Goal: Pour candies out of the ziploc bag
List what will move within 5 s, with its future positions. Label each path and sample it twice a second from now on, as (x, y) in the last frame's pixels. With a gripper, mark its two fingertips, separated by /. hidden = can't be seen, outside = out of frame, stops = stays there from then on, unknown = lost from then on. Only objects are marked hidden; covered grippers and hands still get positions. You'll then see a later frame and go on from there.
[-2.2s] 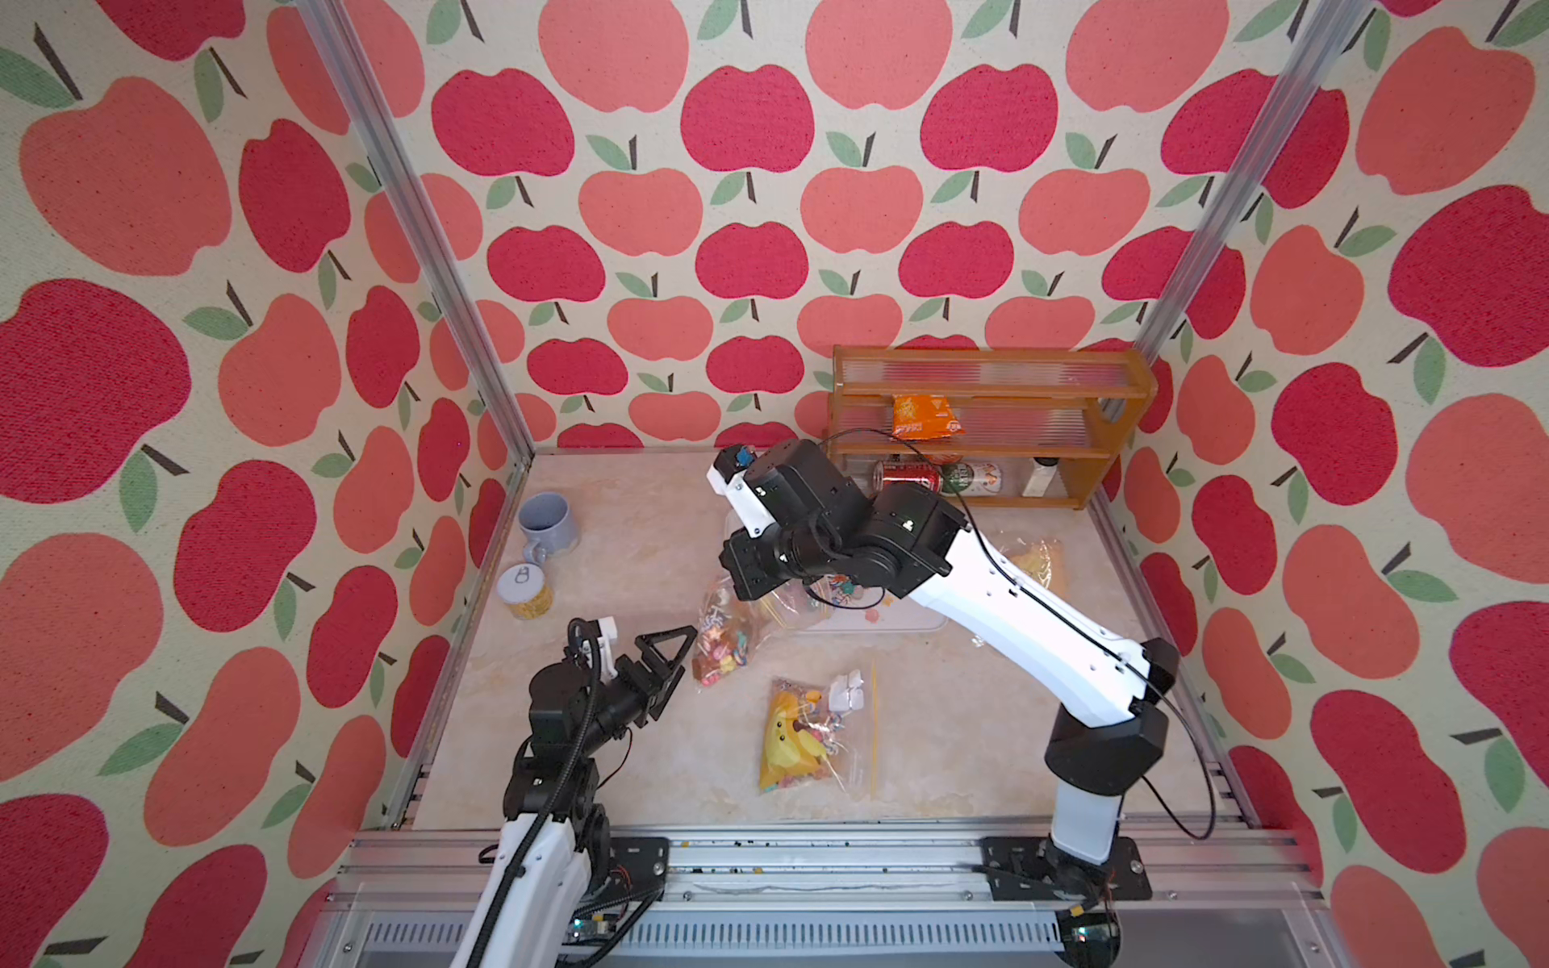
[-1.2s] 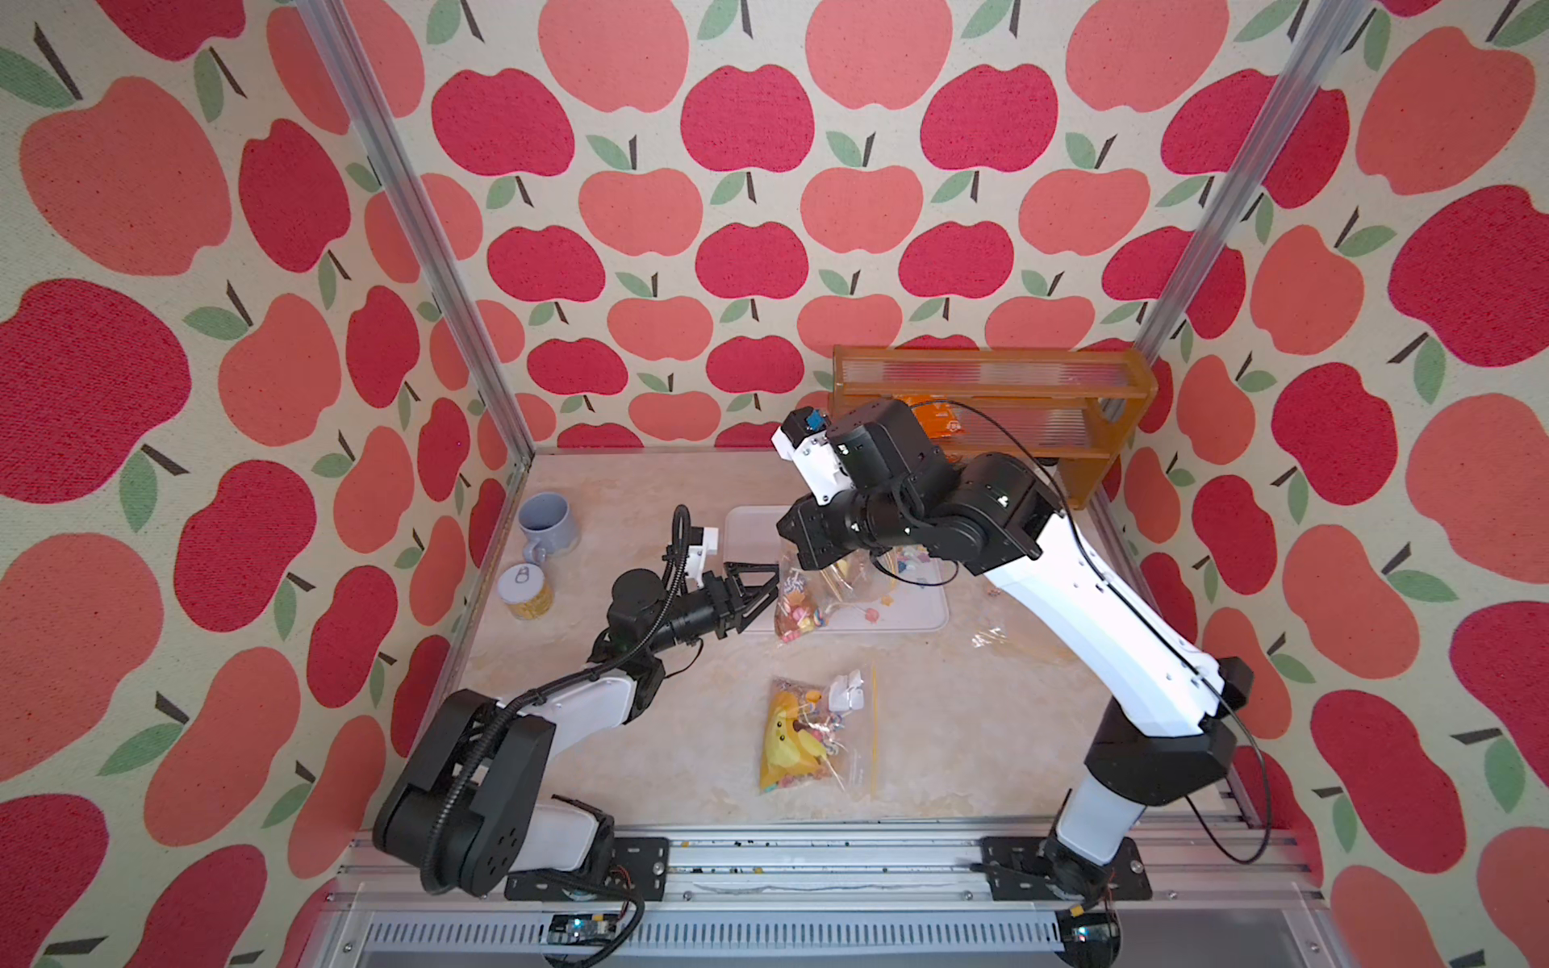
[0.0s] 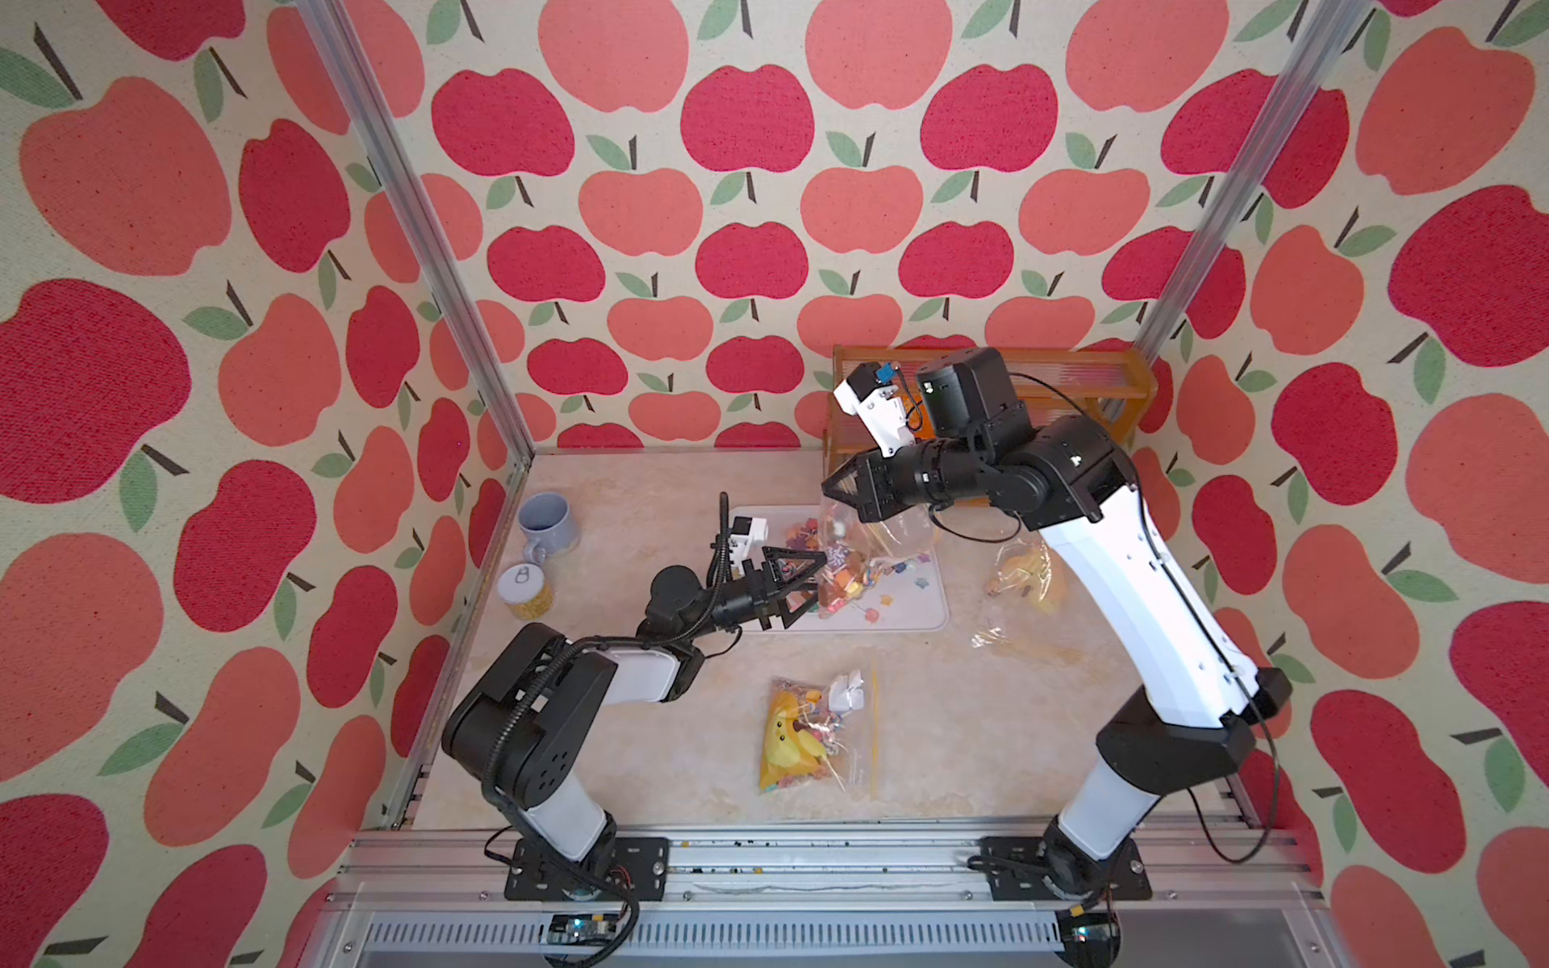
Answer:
clear ziploc bag of candies: (847, 554) (818, 557) (813, 547) (815, 555) (818, 562) (818, 563) (818, 561) (818, 564) (816, 569) (805, 566) (795, 559)
robot's left gripper: (826, 588)/(825, 561) (815, 574)/(814, 564) (809, 574)/(809, 566) (797, 571)/(799, 561) (802, 585)/(806, 574) (800, 592)/(805, 581) (799, 584)/(805, 573) (794, 565)/(801, 554) (785, 553)/(793, 542) (769, 549)/(777, 538) (763, 536)/(771, 526)
robot's right gripper: (824, 488)/(824, 488) (810, 506)/(811, 506) (826, 501)/(827, 501) (829, 516)/(829, 516) (847, 527)/(847, 527) (853, 537)/(854, 537) (851, 545)/(852, 545) (847, 541)/(847, 541) (833, 538)/(833, 538) (820, 535)/(820, 535) (809, 529)/(809, 529)

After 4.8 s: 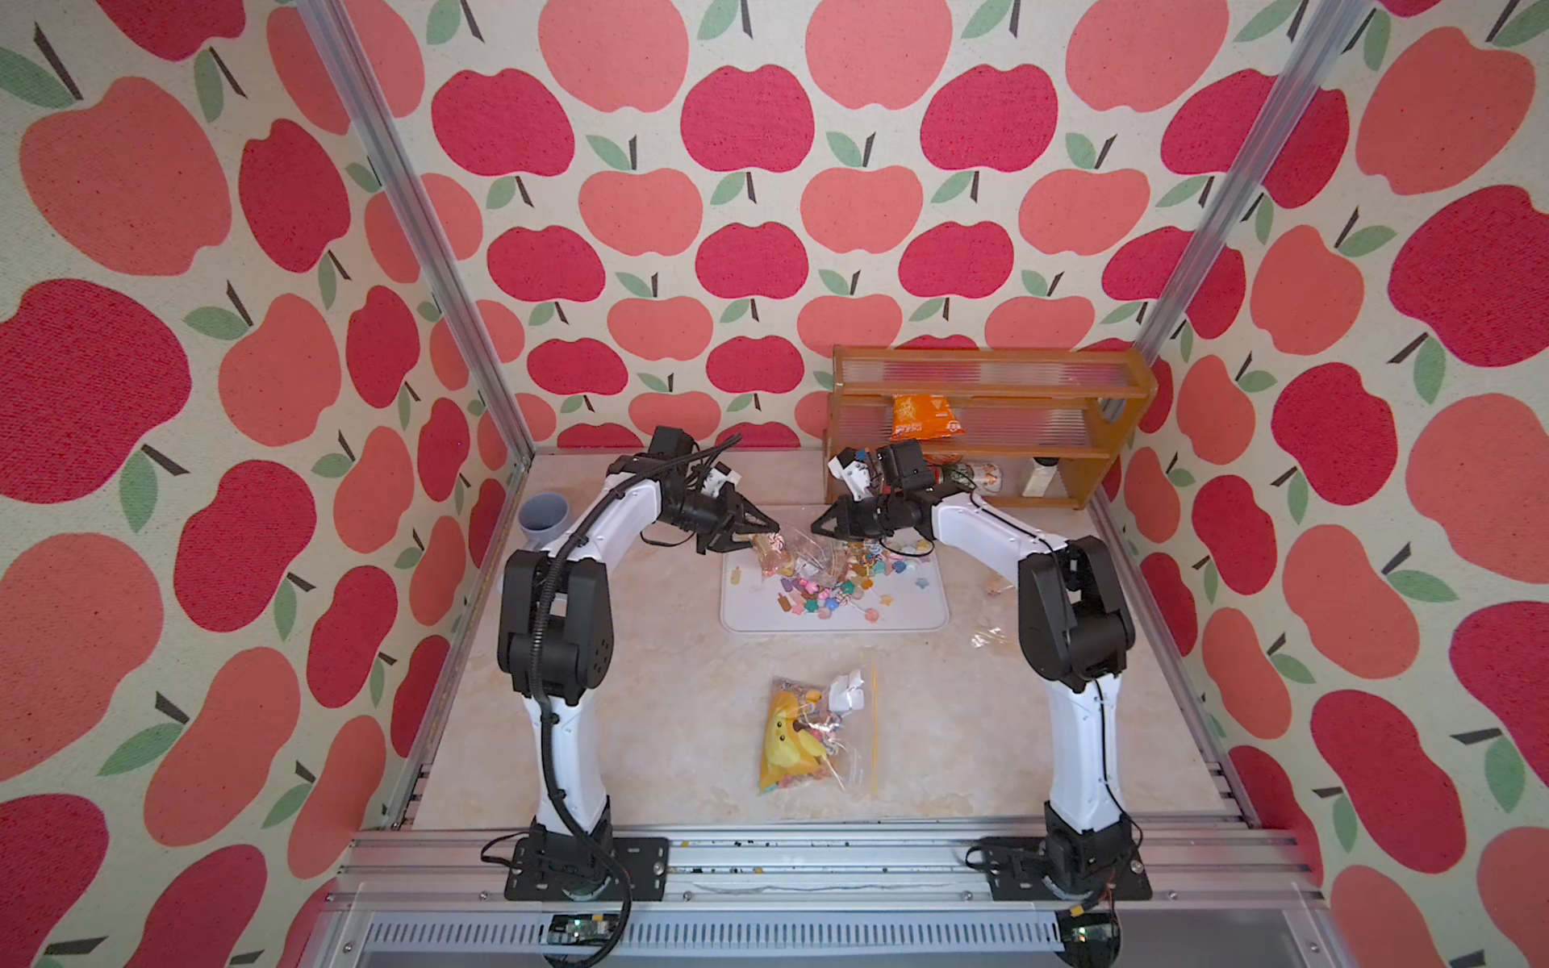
robot's left gripper: (766, 540)/(774, 530) (758, 530)/(767, 520) (748, 482)/(748, 480) (736, 514)/(751, 498) (736, 504)/(763, 488) (753, 515)/(778, 506) (769, 530)/(771, 530) (796, 517)/(797, 517) (806, 503)/(808, 503) (808, 489)/(810, 489) (795, 472)/(797, 471)
robot's right gripper: (815, 528)/(816, 528) (807, 525)/(807, 525) (827, 543)/(827, 544) (832, 547)/(832, 547) (827, 548)/(828, 548) (824, 549)/(824, 549) (827, 548)/(827, 548) (834, 555)/(834, 555) (852, 551)/(852, 551) (838, 548)/(838, 548) (823, 550)/(823, 550)

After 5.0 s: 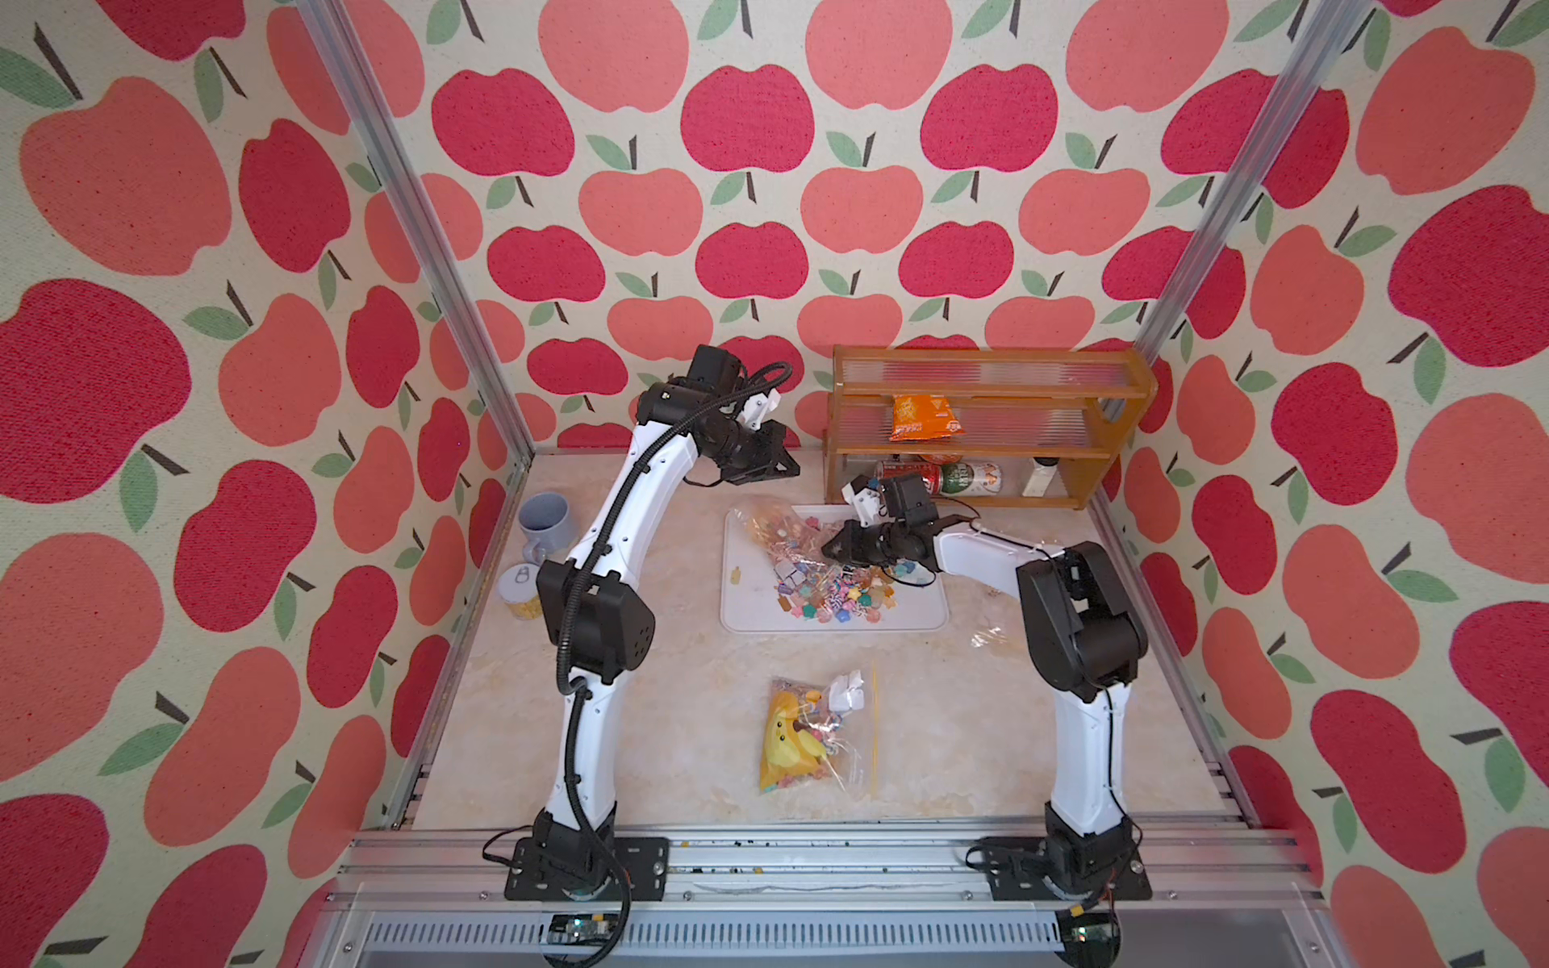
clear ziploc bag of candies: (789, 542) (789, 542) (789, 545) (792, 548) (796, 551) (796, 549) (794, 542) (801, 528) (820, 517) (834, 508) (845, 508)
robot's left gripper: (795, 472)/(797, 471) (718, 516)/(768, 502) (746, 527)/(775, 516) (766, 531)/(767, 530) (777, 517)/(778, 517) (779, 506)/(780, 506) (785, 485)/(787, 485) (788, 469)/(789, 469) (798, 474)/(800, 474) (810, 462)/(812, 462) (817, 462)/(818, 462)
robot's right gripper: (823, 550)/(823, 550) (823, 550)/(823, 550) (817, 552)/(817, 552) (816, 549)/(816, 549) (811, 546)/(812, 546) (805, 556)/(806, 556) (804, 550)/(804, 551) (812, 534)/(812, 534) (835, 532)/(835, 532) (854, 528)/(854, 528) (872, 530)/(872, 530)

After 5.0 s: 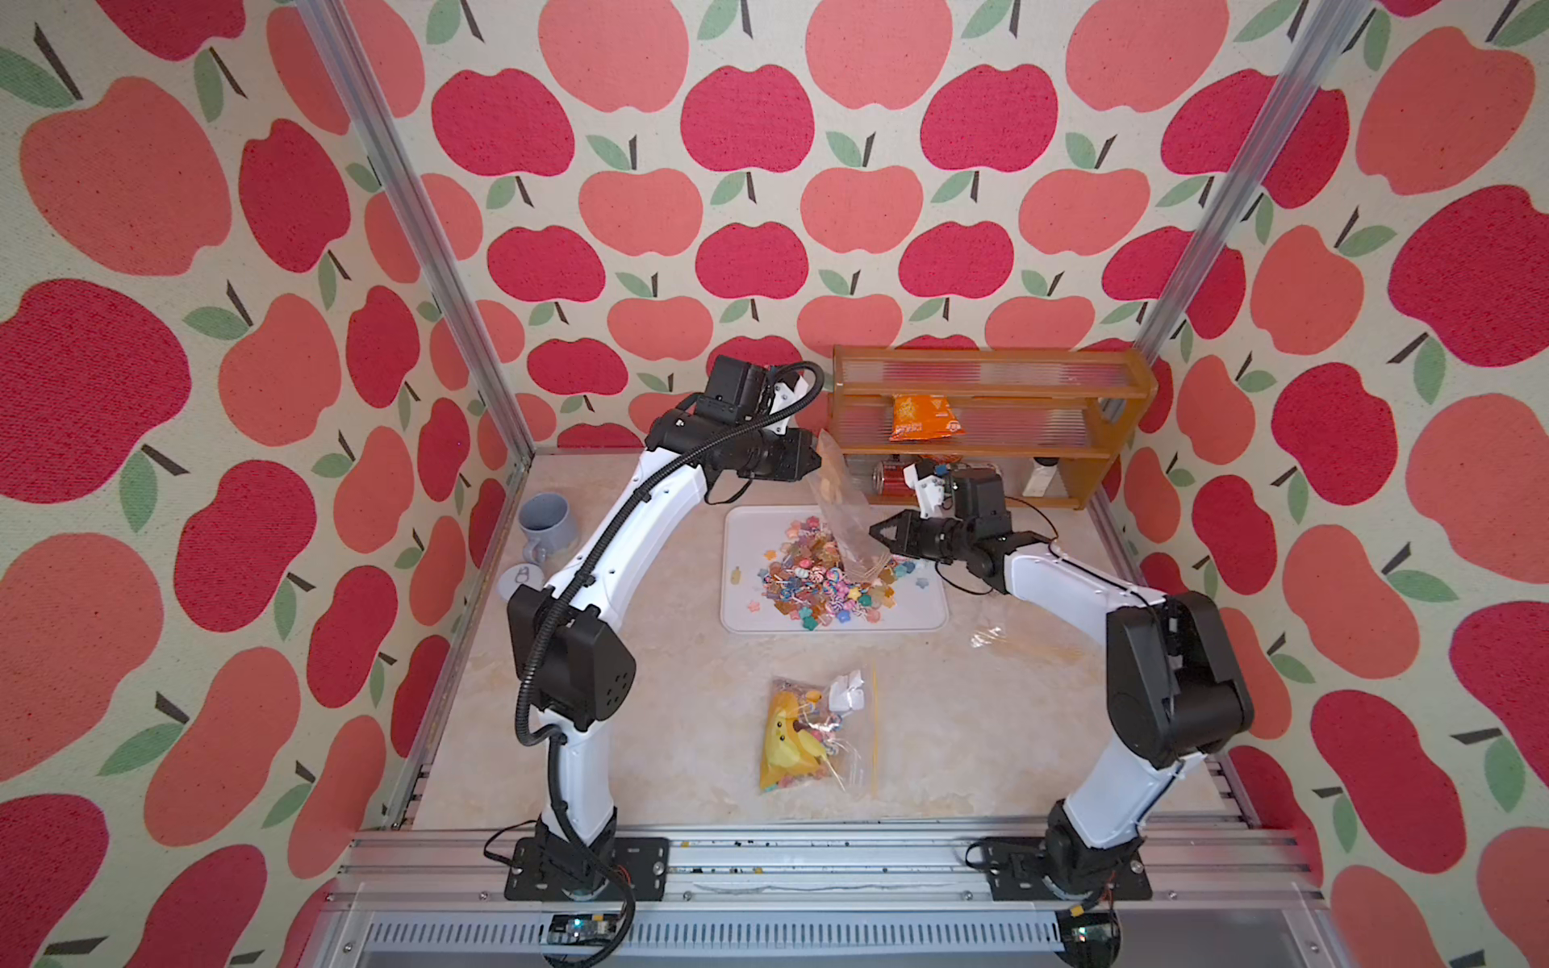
clear ziploc bag of candies: (845, 508) (842, 528) (840, 548) (869, 545) (1029, 501) (1024, 559) stops
robot's left gripper: (817, 462)/(818, 462) (818, 472)/(819, 472) (787, 511)/(813, 510) (772, 513)/(798, 512) (765, 510)/(814, 510) (739, 566)/(792, 567) (717, 589)/(771, 586) (736, 671)/(784, 662) (819, 675)/(854, 677) (849, 686)/(874, 688) (861, 683)/(883, 685)
robot's right gripper: (872, 530)/(872, 530) (902, 525)/(902, 525) (905, 533)/(905, 533) (897, 544)/(897, 544) (1069, 517)/(1074, 519) (1025, 617)/(1062, 639) (1032, 580)/(1095, 604) (953, 664)/(964, 664) (890, 702)/(901, 703) (889, 705)/(893, 706) (879, 708)/(882, 708)

